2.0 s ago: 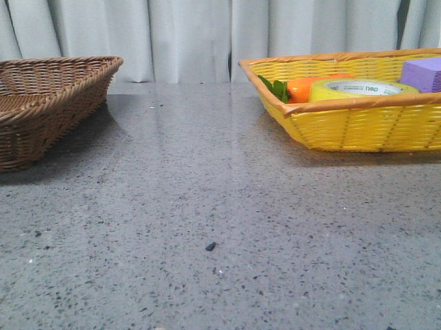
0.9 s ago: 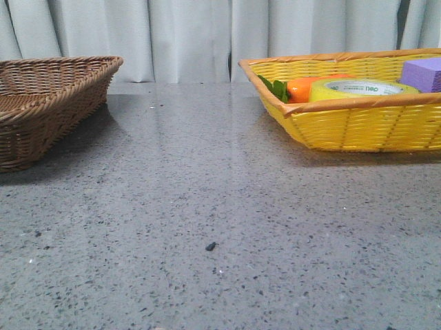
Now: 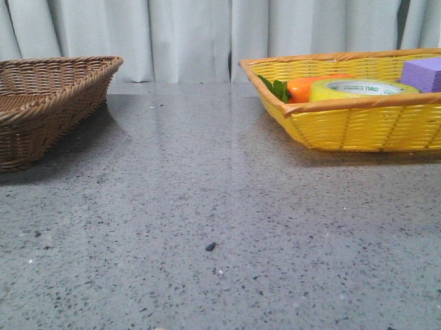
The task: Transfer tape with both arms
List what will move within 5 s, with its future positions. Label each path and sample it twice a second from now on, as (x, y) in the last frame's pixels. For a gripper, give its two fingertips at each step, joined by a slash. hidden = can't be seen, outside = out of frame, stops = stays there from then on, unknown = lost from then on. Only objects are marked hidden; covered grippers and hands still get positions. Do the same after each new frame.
yellow tape roll: (364, 108) (364, 108) (364, 108) (364, 108) (364, 108) (364, 108) (364, 108) (366, 108) (368, 108) (322, 17) (197, 39)
right gripper: outside outside outside outside outside outside (310, 93)/(348, 91) (313, 118)/(346, 116) (321, 122)/(338, 119) outside (116, 54)/(138, 48)

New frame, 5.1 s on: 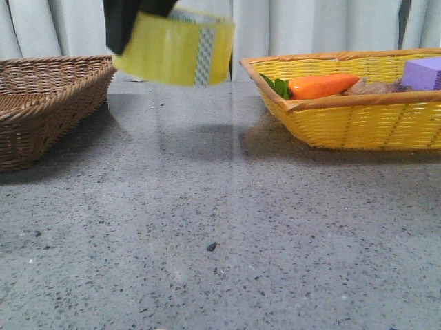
yellow tape roll: (175, 47) (185, 111) (183, 125) (185, 124) (185, 124) (183, 124) (177, 124) (170, 124) (170, 124) hidden hidden
left gripper: outside outside outside outside outside (182, 94)/(160, 85) (191, 113)/(172, 105) (201, 131)/(185, 125) (201, 131)/(185, 125) outside outside
right gripper: (116, 54)/(138, 48) (132, 119)/(157, 114) (125, 120)/(160, 113) outside outside outside outside outside outside outside outside

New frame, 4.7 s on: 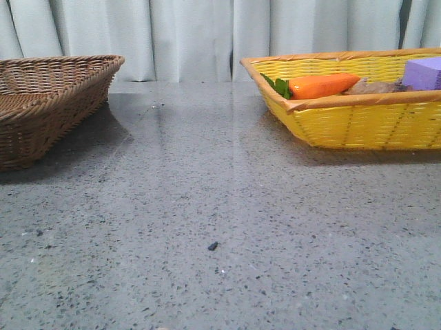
yellow tape roll: hidden (1, 78) (3, 105) stops

